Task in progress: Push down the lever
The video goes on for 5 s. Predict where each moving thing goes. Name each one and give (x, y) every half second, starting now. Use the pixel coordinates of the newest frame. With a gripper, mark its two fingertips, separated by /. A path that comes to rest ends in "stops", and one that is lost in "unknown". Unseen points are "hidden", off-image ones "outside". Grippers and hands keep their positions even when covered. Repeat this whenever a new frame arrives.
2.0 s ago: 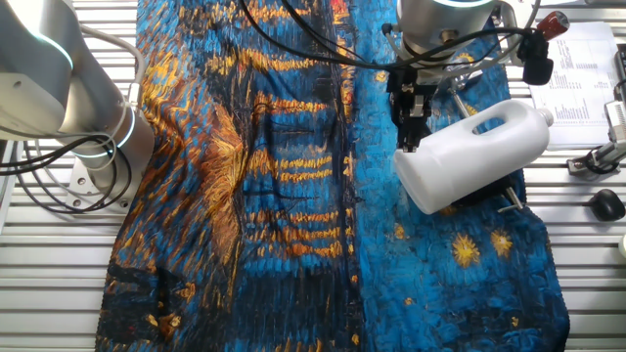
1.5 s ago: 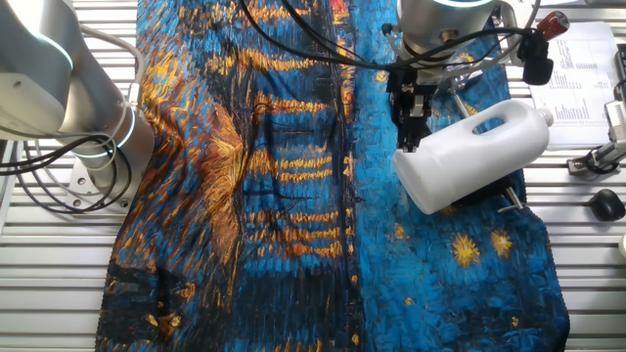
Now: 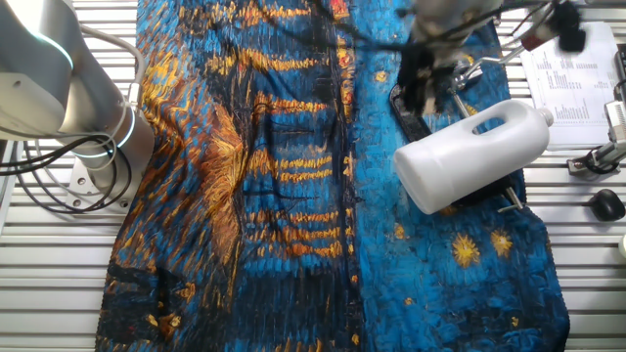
gripper: (407, 107)/(407, 108) (422, 86)/(422, 86) (419, 85)/(419, 85) (422, 87)/(422, 87) (424, 89)/(424, 89) (436, 78)/(436, 78) (451, 71)/(451, 71) (469, 67)/(469, 67) (469, 68)/(469, 68) (468, 67)/(468, 67) (472, 60)/(472, 60)

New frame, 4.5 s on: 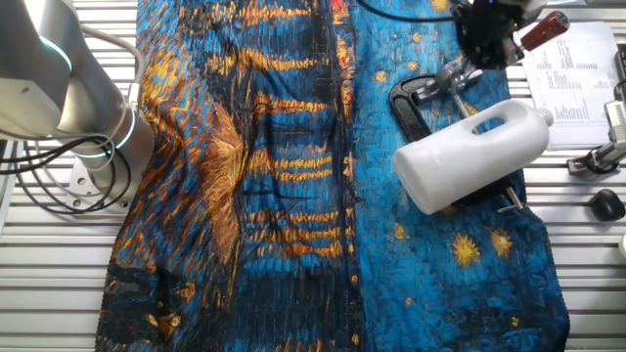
gripper: (468, 67)/(468, 67) (472, 60)/(472, 60) (478, 57)/(485, 63) (477, 52)/(494, 66) (487, 50)/(503, 64) (491, 54)/(503, 66) (494, 56)/(502, 65) (489, 50)/(502, 65) (490, 49)/(501, 65) (495, 48)/(506, 64) (497, 48)/(508, 64)

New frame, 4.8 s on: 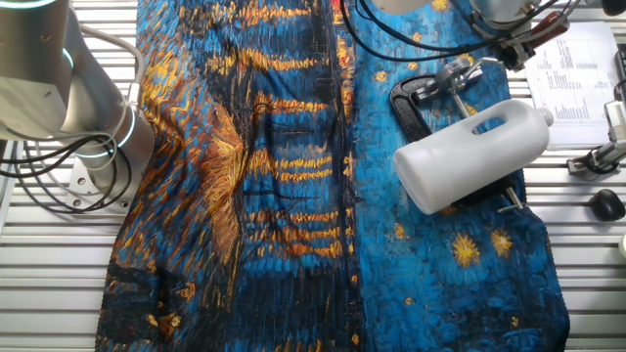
gripper: (497, 47)/(508, 64) (497, 48)/(508, 64) (497, 48)/(508, 64) (497, 48)/(508, 64) (501, 54)/(508, 65) (512, 71)/(521, 81) (512, 65)/(518, 70) (508, 71)/(515, 78) (500, 68)/(507, 76) (494, 59)/(508, 74) (504, 44)/(518, 60)

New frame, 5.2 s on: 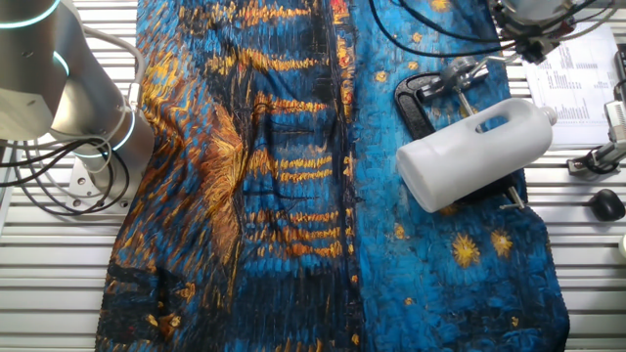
gripper: (510, 38)/(524, 54) (508, 48)/(522, 63) (507, 49)/(519, 63) (510, 52)/(516, 60) stops

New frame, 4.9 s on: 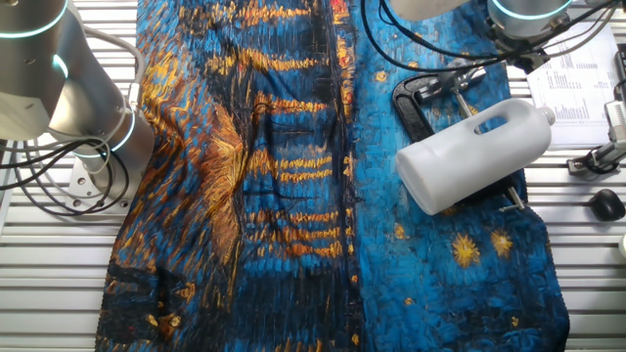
gripper: (509, 54)/(512, 58) (509, 54)/(512, 58) (508, 54)/(511, 58) (505, 54)/(508, 58) (504, 55)/(507, 59) (501, 56)/(504, 60) (499, 56)/(502, 60) (495, 54)/(498, 58) (495, 47)/(503, 58) (493, 24)/(516, 55) (503, 5)/(530, 45)

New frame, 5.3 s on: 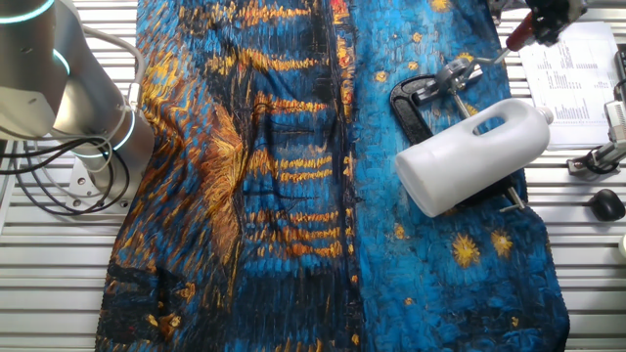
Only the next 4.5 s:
gripper: (503, 8)/(526, 41) (512, 20)/(519, 30) (512, 25)/(513, 27) (512, 26)/(512, 26) (515, 23)/(515, 23) (516, 16)/(516, 16) (524, 6)/(524, 6) (526, 5)/(526, 5) (536, 1)/(536, 1) (538, 9)/(538, 9)

